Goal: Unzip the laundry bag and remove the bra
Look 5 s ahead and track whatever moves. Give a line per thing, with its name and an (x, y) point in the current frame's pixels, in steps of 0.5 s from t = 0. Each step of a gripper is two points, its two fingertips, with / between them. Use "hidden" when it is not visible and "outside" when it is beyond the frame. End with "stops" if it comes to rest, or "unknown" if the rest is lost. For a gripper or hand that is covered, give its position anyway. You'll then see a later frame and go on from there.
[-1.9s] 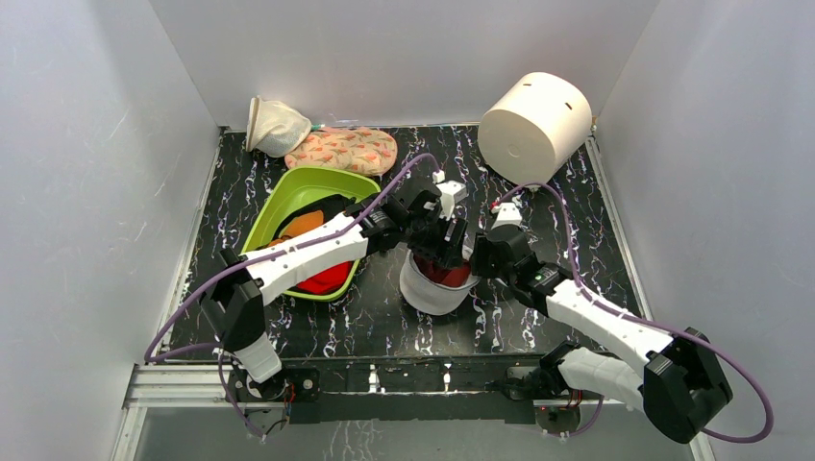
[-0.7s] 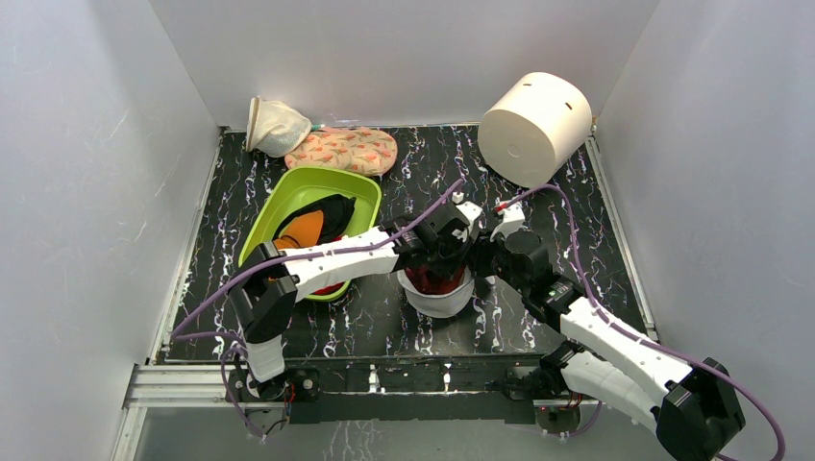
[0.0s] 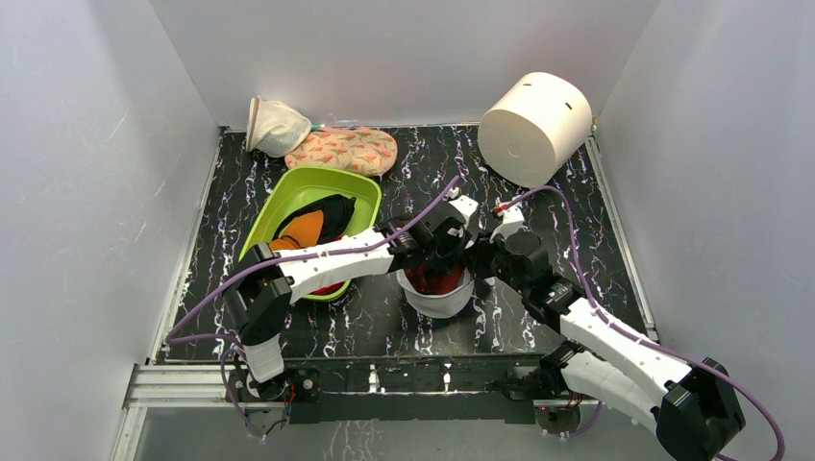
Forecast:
dark red bra: (436, 276) (436, 276) (433, 276) (433, 256) (425, 220) (405, 190) (337, 156) (317, 188) (320, 210) (320, 199) (320, 194)
robot's left gripper: (442, 254)/(453, 261) (446, 257)/(447, 258) (434, 243)/(434, 243) (419, 209)/(419, 209) (412, 153)/(412, 153) (386, 96)/(386, 96) (302, 90)/(302, 90) (299, 159)/(299, 159) (306, 205)/(306, 205) (288, 228)/(314, 217) (286, 220)/(320, 210)

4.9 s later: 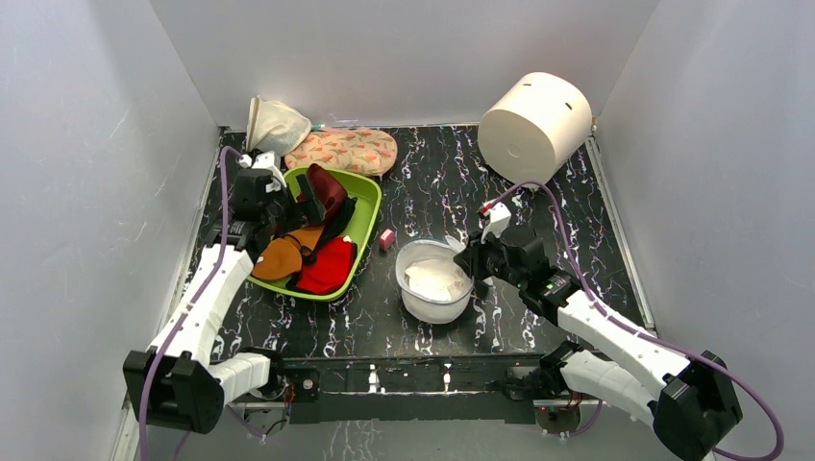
white bra: (434, 279) (432, 281) (433, 281) (433, 282) (432, 283) (431, 282) (438, 270) (441, 236) (391, 212) (332, 221) (317, 241)
robot's left gripper: (288, 218)/(322, 209) (366, 216)/(382, 216) (428, 268)/(438, 271) (447, 269)/(455, 270) (449, 273)/(454, 273) (441, 260)/(441, 260) (435, 255)/(435, 255) (449, 195)/(449, 195) (391, 176)/(391, 176) (318, 205)/(318, 205) (310, 266)/(314, 267)

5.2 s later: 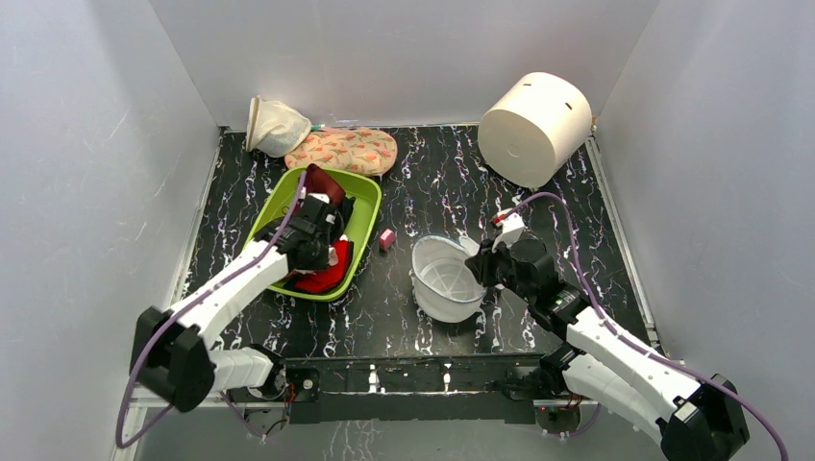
white mesh laundry bag: (451, 278) (451, 278) (456, 278) (467, 279) (471, 278) (472, 278) (472, 278) (472, 278) (471, 276) (468, 275) (463, 276)
robot's left gripper: (308, 262)/(316, 263) (299, 232)/(336, 234) (320, 206)/(357, 206) (309, 230)/(340, 221) (312, 199)/(342, 193) (331, 183)/(356, 183) (341, 200)/(365, 205) (338, 195)/(362, 203) (338, 194)/(363, 202) (342, 196)/(365, 204) (344, 199)/(368, 207)
robot's right gripper: (467, 260)/(469, 260) (464, 265)/(470, 262) (461, 260)/(483, 254) (469, 254)/(500, 253) (497, 242)/(527, 253) (535, 250)/(552, 265) (532, 257)/(541, 263) (527, 253)/(537, 258) (527, 251)/(528, 251) (524, 242)/(524, 242) (527, 227)/(527, 227)

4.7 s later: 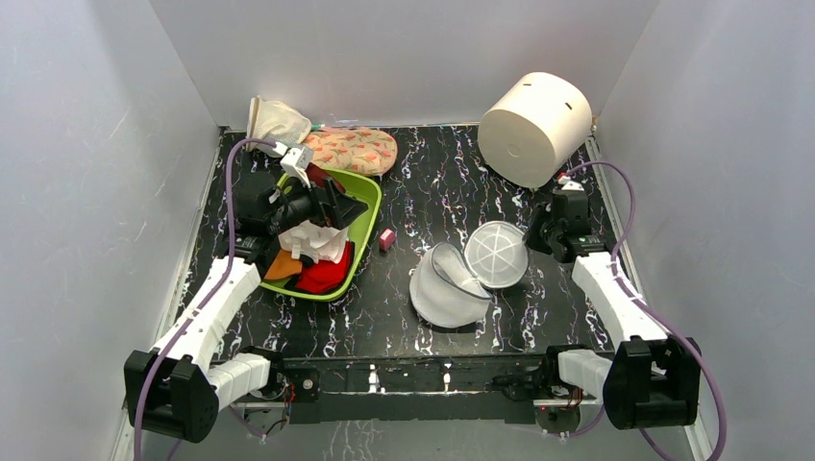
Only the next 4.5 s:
white mesh laundry bag: (466, 274) (461, 277) (455, 281) (452, 288) stops
robot's left gripper: (343, 197)/(366, 205) (345, 199)/(368, 207) (346, 199)/(369, 207) (347, 200)/(370, 208) (347, 200)/(370, 208) (348, 200)/(371, 208) (347, 200)/(370, 208) (337, 202)/(364, 207) (303, 107)/(339, 110) (200, 125)/(252, 128)
robot's right gripper: (525, 237)/(525, 237) (521, 226)/(521, 226) (501, 238)/(501, 238) (470, 265)/(470, 265) (439, 291)/(439, 291) (424, 296)/(424, 296) (427, 289)/(435, 288) (447, 248)/(475, 241) (480, 174)/(517, 169) (546, 124)/(595, 122)

